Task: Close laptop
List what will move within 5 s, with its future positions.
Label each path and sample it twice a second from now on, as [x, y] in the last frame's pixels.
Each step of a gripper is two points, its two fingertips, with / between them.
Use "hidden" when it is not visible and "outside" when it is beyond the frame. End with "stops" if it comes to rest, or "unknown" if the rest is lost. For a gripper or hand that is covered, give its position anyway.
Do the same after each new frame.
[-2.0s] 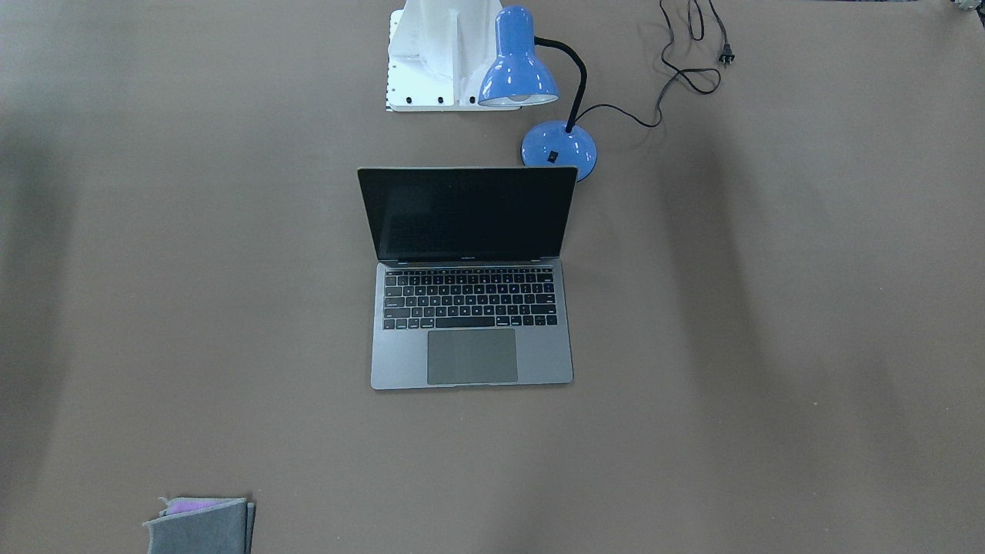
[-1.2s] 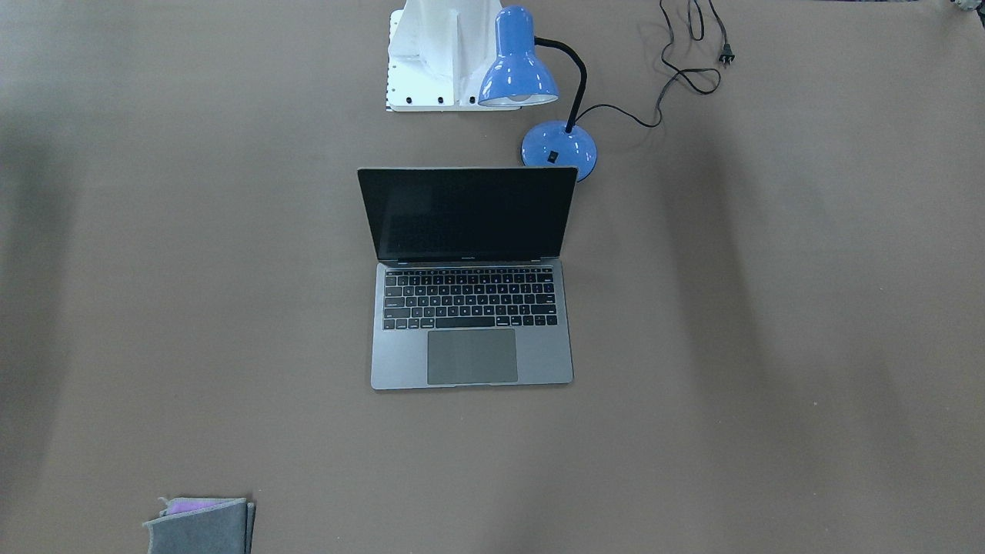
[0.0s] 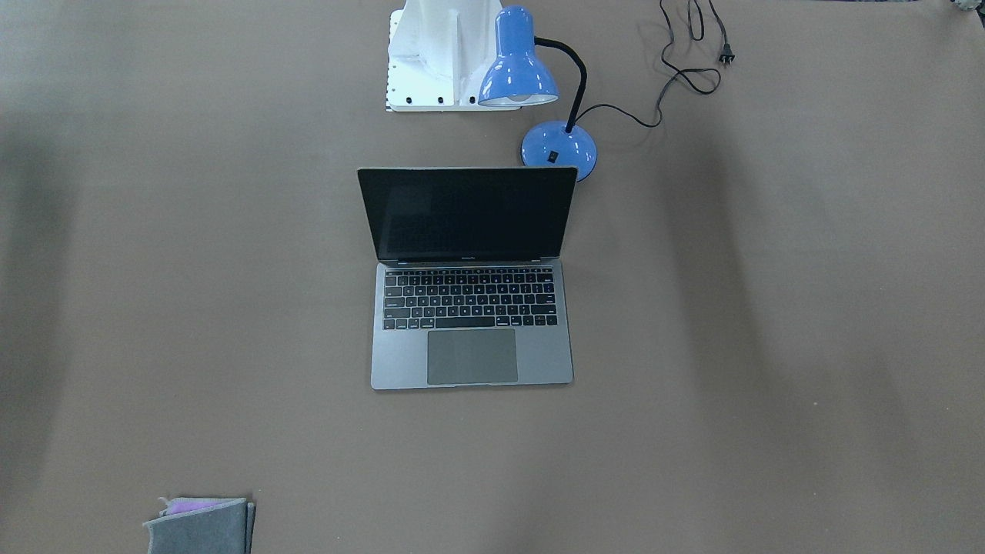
robot's left gripper: outside outside outside [951, 277]/[895, 274] [780, 280]/[731, 273] [672, 248]/[658, 244] [613, 205]/[613, 205] [583, 178]/[583, 178] [555, 168]/[555, 168] [537, 165]/[537, 165] [544, 198]/[544, 198]
robot's right gripper: outside outside outside outside [103, 255]/[52, 277] [203, 199]/[195, 203] [264, 177]/[264, 177] [320, 162]/[320, 162] [368, 156]/[368, 156] [387, 173]/[387, 173] [392, 206]/[392, 206]

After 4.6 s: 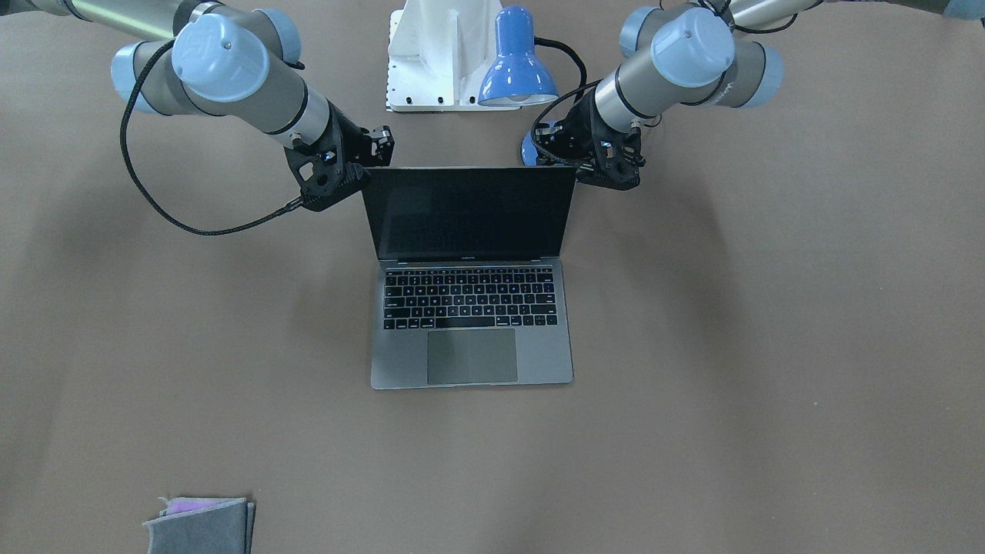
grey laptop: [469, 279] [470, 296] [471, 313] [471, 320] stops
robot's left gripper: [537, 168]/[537, 168] [544, 210]/[544, 210] [541, 257]/[541, 257] [541, 305]/[541, 305] [544, 333]/[544, 333] [541, 341]/[541, 341] [538, 345]/[538, 345] [533, 344]/[533, 344] [583, 337]/[575, 337] [779, 330]/[728, 331] [954, 272]/[893, 274]
robot's right gripper: [389, 180]/[389, 180] [392, 213]/[392, 213] [385, 259]/[385, 259] [398, 313]/[398, 313] [409, 357]/[409, 357] [414, 360]/[414, 360] [417, 363]/[417, 363] [388, 376]/[388, 376] [298, 388]/[271, 395] [128, 406]/[59, 418] outside

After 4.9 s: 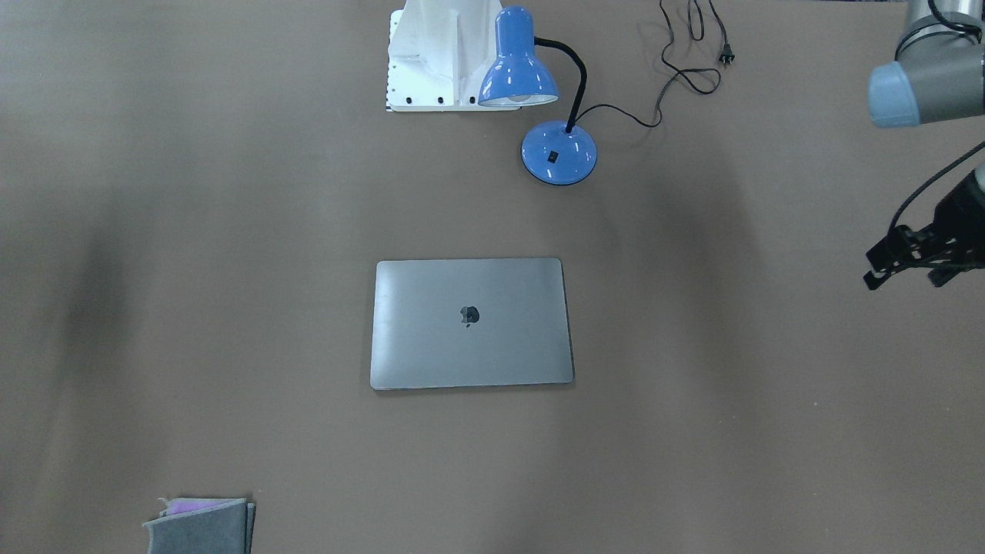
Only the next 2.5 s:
robot's left gripper: [928, 285]/[867, 287] outside/[947, 235] outside/[968, 213] outside outside outside

